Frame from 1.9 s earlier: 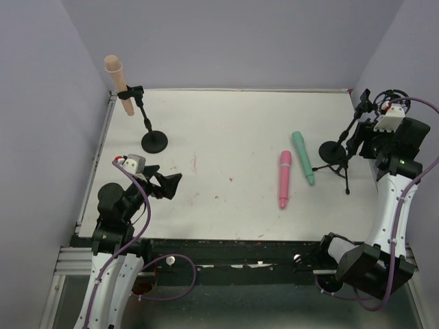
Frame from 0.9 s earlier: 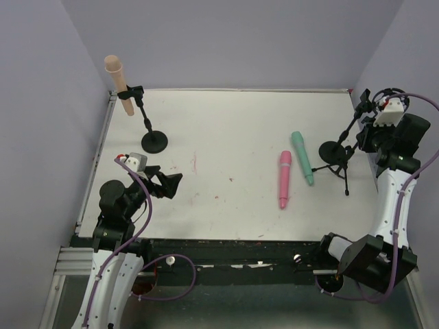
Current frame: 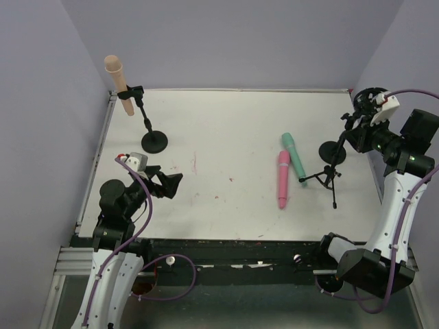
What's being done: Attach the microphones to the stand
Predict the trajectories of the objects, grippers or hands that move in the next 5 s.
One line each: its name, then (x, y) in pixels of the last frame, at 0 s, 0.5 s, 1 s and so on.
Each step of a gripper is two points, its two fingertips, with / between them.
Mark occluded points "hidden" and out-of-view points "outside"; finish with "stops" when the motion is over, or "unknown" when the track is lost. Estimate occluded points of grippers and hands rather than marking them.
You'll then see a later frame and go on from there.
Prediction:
black tripod stand with ring mount: (342, 146) (329, 143) (279, 135) (242, 125) (233, 122) (238, 132) (243, 137) stops
robot's left gripper: (161, 166)/(182, 173) (166, 165)/(186, 175) (170, 164)/(189, 175) (170, 165)/(189, 176) (170, 164)/(189, 176) (170, 163)/(189, 175) (170, 163)/(189, 176) (167, 163)/(187, 176) stops
robot's right gripper: (345, 132)/(347, 132) (332, 131)/(333, 130) (287, 126)/(288, 125) (234, 117)/(234, 115) (227, 126)/(227, 124) (236, 142)/(237, 135) (249, 146)/(255, 128) (278, 148)/(292, 131) (281, 166)/(295, 161) (279, 169)/(293, 170) (273, 169)/(284, 172)

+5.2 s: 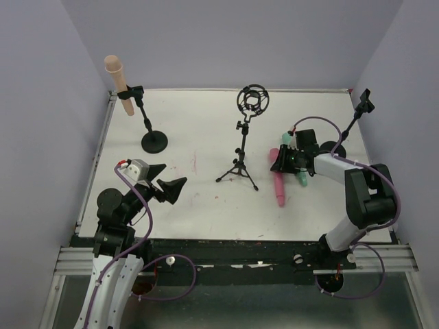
pink microphone: (277, 177) (284, 166) (286, 160) (286, 158) (286, 160) (286, 162) (260, 141) (218, 106) (237, 73) (249, 74) (257, 76)
robot's left gripper: (166, 164)/(186, 176) (176, 166)/(193, 180) (186, 160)/(196, 180) (242, 147)/(253, 161) (270, 139)/(289, 147) (276, 139)/(290, 145) (268, 138)/(278, 143) (199, 104)/(213, 112) (239, 50)/(257, 60) (249, 44)/(266, 54) (253, 57)/(269, 66)
robot's right gripper: (272, 169)/(279, 170) (273, 165)/(280, 165) (289, 126)/(297, 123) (281, 153)/(282, 144) (281, 162)/(280, 153) (281, 163)/(280, 155) (282, 170)/(281, 147) (284, 175)/(289, 157) (281, 181)/(289, 165) stops

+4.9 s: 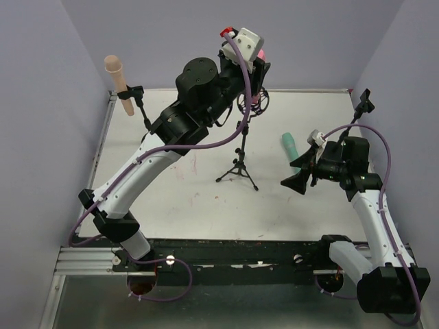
black tripod stand with ring mount: (243, 137) (243, 137) (244, 137) (244, 136) (244, 135) (245, 138) (245, 138) (245, 138) (245, 138) (211, 140) (168, 143)
pink microphone: (257, 76) hidden hidden hidden (255, 97) (254, 102) (254, 103) (254, 103) (254, 103) (211, 105) (158, 109)
robot's left gripper: (253, 54)/(269, 63) (253, 62)/(268, 70) (249, 71)/(263, 79) (249, 85)/(262, 93) (243, 85)/(266, 96) (217, 92)/(243, 107) (217, 153)/(235, 169) (239, 133)/(257, 151) (244, 131)/(254, 141) (246, 136)/(246, 137) (179, 138)/(180, 138)

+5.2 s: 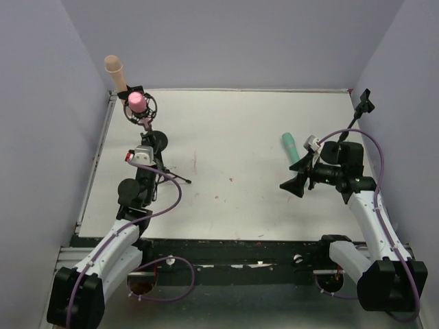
black tripod stand with ring mount: (154, 143) (138, 142) (135, 140) stops
pink microphone: (140, 110) (117, 106) (113, 104) stops
black round-base stand with clip: (346, 129) (346, 129) (346, 129) (346, 129) (346, 129) (346, 129) (346, 129) (346, 129) (346, 129) (346, 128) (320, 112)
robot's left gripper: (159, 139)/(160, 139) (134, 132)/(135, 132) (135, 130)/(138, 129) (126, 129)/(144, 128) (114, 145)/(140, 139) (163, 160)/(183, 170) (170, 170)/(190, 185) stops
robot's right gripper: (280, 184)/(290, 168) (281, 184)/(290, 168) (280, 184)/(289, 168) (280, 184)/(289, 168) (281, 184)/(290, 167) (298, 156)/(315, 140) (337, 143)/(361, 145) (339, 136)/(361, 136) (341, 125)/(360, 123) (349, 121)/(351, 120) (346, 86)/(348, 85)

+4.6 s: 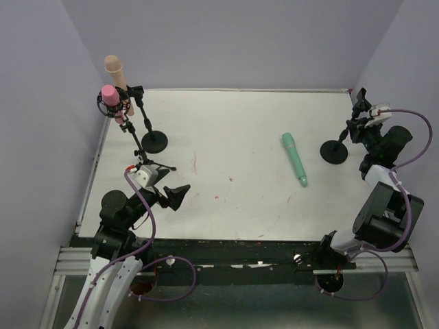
green microphone: (294, 159) (294, 159) (294, 159) (294, 159) (294, 159) (294, 159) (294, 159) (295, 158) (295, 154) (291, 126) (286, 99)
black round-base stand with clip: (346, 127) (317, 110) (273, 149) (261, 170) (264, 175) stops
robot's left gripper: (170, 170)/(190, 184) (171, 170)/(190, 185) (172, 170)/(191, 186) (172, 169)/(191, 186) (172, 169)/(191, 186) (171, 170)/(191, 186) (171, 170)/(191, 186) (171, 170)/(191, 186) (173, 170)/(192, 186) (186, 144)/(197, 156) (249, 101)/(265, 112)
robot's right gripper: (349, 120)/(351, 119) (334, 88)/(336, 86) (269, 152)/(269, 150) (255, 162)/(255, 159) (263, 172)/(263, 159) (285, 168)/(292, 149) (290, 168)/(307, 162) (295, 172)/(307, 169) (297, 166)/(304, 164) (300, 108)/(306, 102) (292, 125)/(292, 118)

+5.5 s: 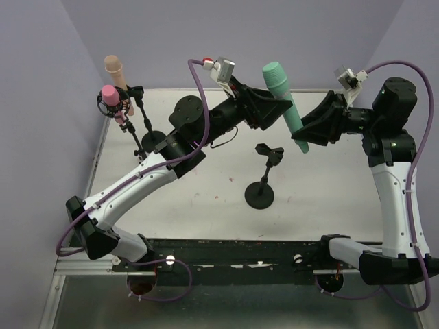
green microphone: (285, 106) (285, 108) (274, 115) (201, 147) (200, 180) (204, 171) (210, 161) (227, 143) (236, 136) (252, 136) (264, 139)
robot's left gripper: (277, 93)/(291, 100) (287, 97)/(295, 101) (279, 104)/(285, 108) (211, 136)/(217, 147) (206, 172)/(211, 182) (205, 170)/(211, 179) (215, 154)/(222, 163) (233, 134)/(240, 144) (238, 130)/(245, 140) (256, 127)/(262, 138) (269, 136)/(274, 145)
robot's right gripper: (293, 133)/(292, 126) (292, 135)/(291, 129) (291, 142)/(291, 122) (287, 160)/(290, 136) (277, 168)/(276, 144) (269, 167)/(269, 149) (270, 163)/(269, 152) (271, 170)/(271, 149) (271, 164)/(271, 156) stops

